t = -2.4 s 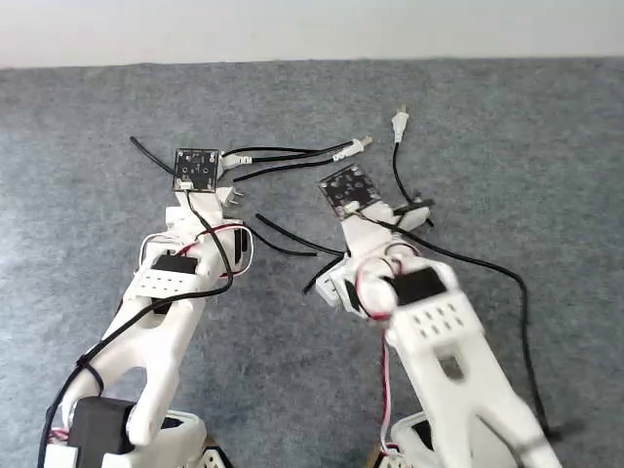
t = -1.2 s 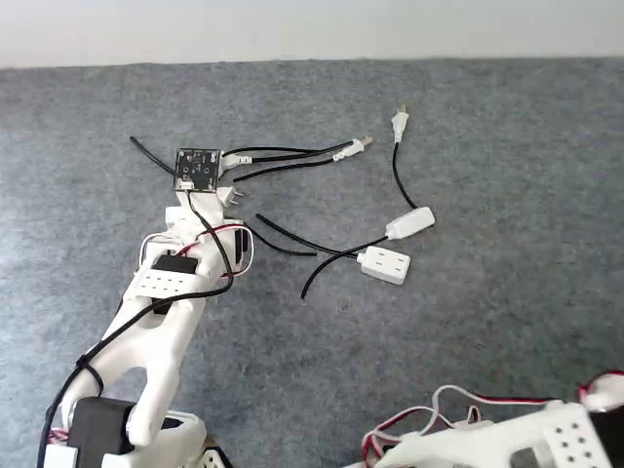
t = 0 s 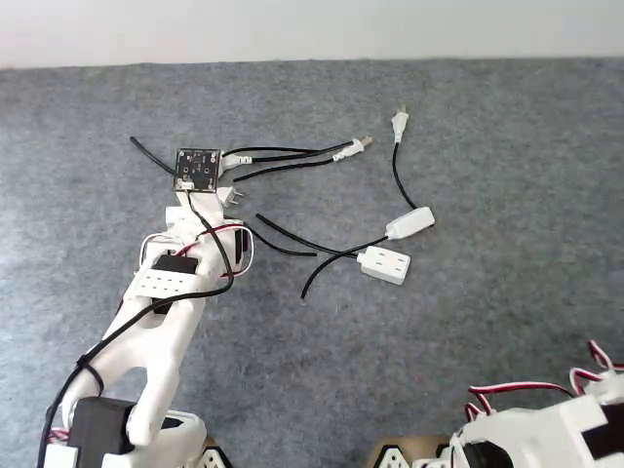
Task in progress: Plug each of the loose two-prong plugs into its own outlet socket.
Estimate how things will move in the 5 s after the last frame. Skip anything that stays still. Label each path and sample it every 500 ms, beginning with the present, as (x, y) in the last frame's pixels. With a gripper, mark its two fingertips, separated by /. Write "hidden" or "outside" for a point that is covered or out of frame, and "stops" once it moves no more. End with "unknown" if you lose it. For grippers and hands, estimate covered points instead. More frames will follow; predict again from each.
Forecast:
white outlet socket: (384, 264) (384, 264) (384, 264) (384, 264) (384, 264) (383, 262) (374, 249) (360, 214) (381, 243) (363, 272) (357, 286)
white outlet socket: (410, 223) (410, 223) (410, 223) hidden hidden hidden hidden hidden (380, 219) stops
left gripper: (202, 209)/(223, 214) (199, 209)/(221, 212) (197, 209)/(218, 210) (191, 210)/(207, 203) (187, 210)/(198, 196) stops
right gripper: outside outside (513, 248)/(549, 250) (437, 266)/(462, 250) (376, 280)/(393, 251) (375, 278)/(391, 250) (366, 263)/(383, 236) (349, 230)/(375, 204) (366, 250)/(398, 242) (347, 277)/(379, 272) (341, 291)/(372, 285)

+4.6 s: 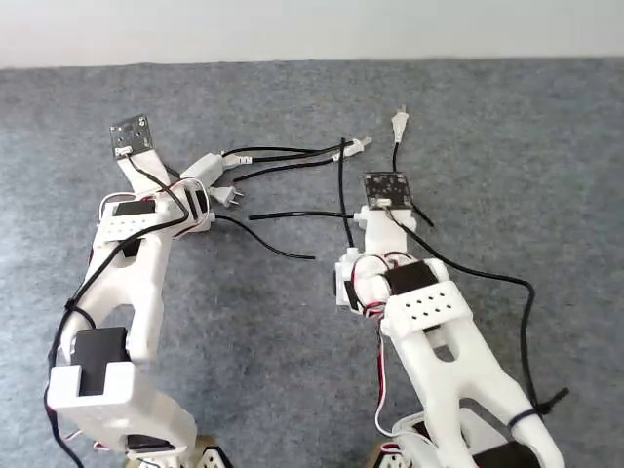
white outlet socket: (357, 277) (358, 286) (361, 289) (357, 299) (353, 303) (353, 303) (344, 305) (338, 306) stops
left gripper: (189, 208)/(200, 192) (189, 208)/(200, 192) (189, 208)/(200, 192) (189, 208)/(200, 192) (189, 208)/(200, 192) (189, 208)/(200, 192) (189, 208)/(200, 192) (189, 208)/(200, 192) (189, 208)/(200, 192) (196, 205)/(208, 190) (207, 201)/(220, 186)
right gripper: (341, 283)/(372, 277) (342, 291)/(373, 285) (345, 293)/(376, 286) (342, 303)/(372, 295) (355, 300)/(387, 294) (366, 301)/(396, 298) (357, 311)/(387, 306) (352, 315)/(381, 308) (351, 314)/(380, 307) (360, 304)/(390, 299) (376, 289)/(408, 286)

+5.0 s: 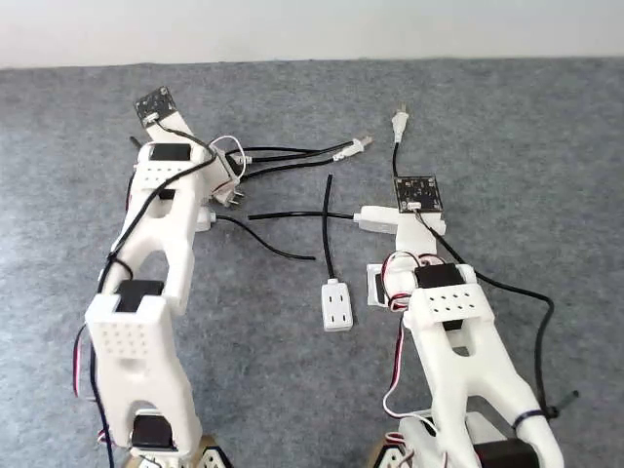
white two-prong plug: (224, 195) (220, 190) (215, 186) (211, 181) (235, 228) (244, 272) (241, 300) (244, 315) stops
left gripper: (207, 201)/(220, 186) (204, 195)/(218, 182) (202, 190)/(216, 178) (200, 184)/(214, 174) (226, 229)/(244, 222) (236, 269)/(256, 267) (232, 294)/(252, 296) (234, 307)/(261, 314) (212, 302)/(252, 308) (162, 293)/(205, 284) (142, 294)/(181, 279)
right gripper: (376, 289)/(408, 286) (376, 289)/(408, 286) (376, 289)/(408, 286) (376, 289)/(408, 286) (376, 288)/(408, 285) (376, 288)/(408, 285) (376, 288)/(408, 285) (376, 288)/(408, 285) (365, 289)/(396, 285) (315, 291)/(345, 283) (246, 296)/(276, 285)

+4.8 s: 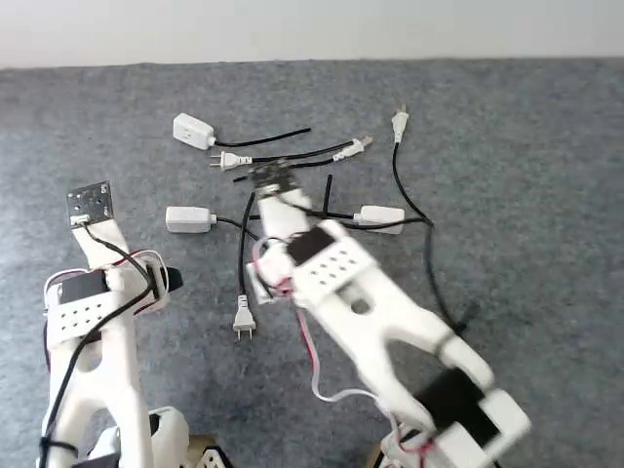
white two-prong plug: (244, 317) (244, 317) (244, 317) (250, 315) (273, 312) (295, 309) stops
right gripper: (264, 290)/(293, 278) (228, 303)/(258, 293) (229, 308)/(254, 298) (237, 307)/(255, 299) (259, 304)/(276, 296) (281, 301)/(297, 292) stops

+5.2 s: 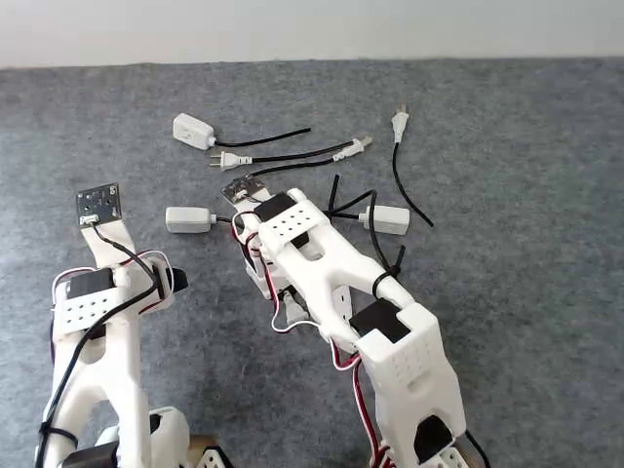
white outlet socket: (385, 219) (387, 214) (389, 207) stops
white two-prong plug: (295, 310) (301, 301) (310, 300) (312, 304) hidden hidden hidden hidden hidden hidden hidden
left gripper: (147, 292)/(186, 280) (150, 292)/(189, 280) (161, 292)/(198, 282) (180, 290)/(215, 284) (206, 281)/(242, 283) (223, 256)/(253, 258) (228, 246)/(258, 250) (234, 236)/(263, 241) (235, 225)/(264, 231) (222, 214)/(251, 215) (209, 203)/(239, 200)
right gripper: (283, 302)/(298, 292) (287, 292)/(304, 281) (295, 291)/(312, 279) (292, 297)/(310, 284) (283, 304)/(302, 290) (271, 309)/(291, 294) (270, 310)/(288, 294) (269, 310)/(286, 294) (273, 308)/(289, 292) (295, 296)/(313, 285) (318, 283)/(338, 277)

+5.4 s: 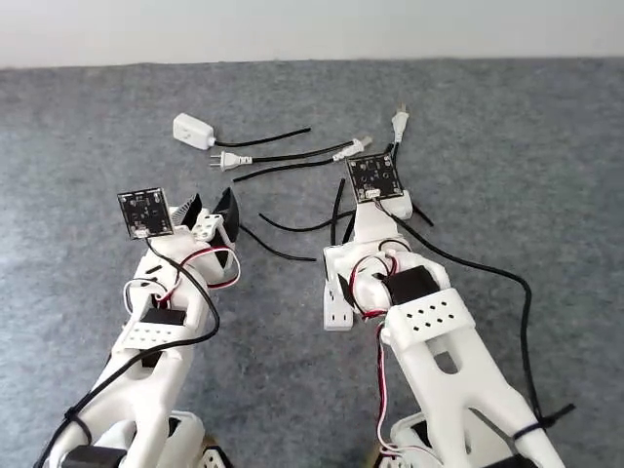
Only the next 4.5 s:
white outlet socket: (337, 306) (337, 306) (337, 306) (337, 313) (343, 329) (343, 329) (343, 329) hidden hidden hidden
left gripper: (198, 194)/(229, 187) (198, 194)/(229, 187) (198, 194)/(229, 187) (198, 194)/(229, 187) (198, 197)/(229, 190) (198, 197)/(229, 190) (222, 225)/(254, 224) (245, 251)/(276, 253) (269, 261)/(299, 268) (278, 248)/(307, 258)
right gripper: (336, 273)/(358, 271) (335, 282)/(357, 279) (333, 279)/(355, 276) (334, 280)/(356, 277) (336, 277)/(358, 275) (340, 285)/(362, 278) (322, 310)/(342, 302) (299, 325)/(318, 312) (294, 331)/(313, 317) (294, 340)/(313, 325)

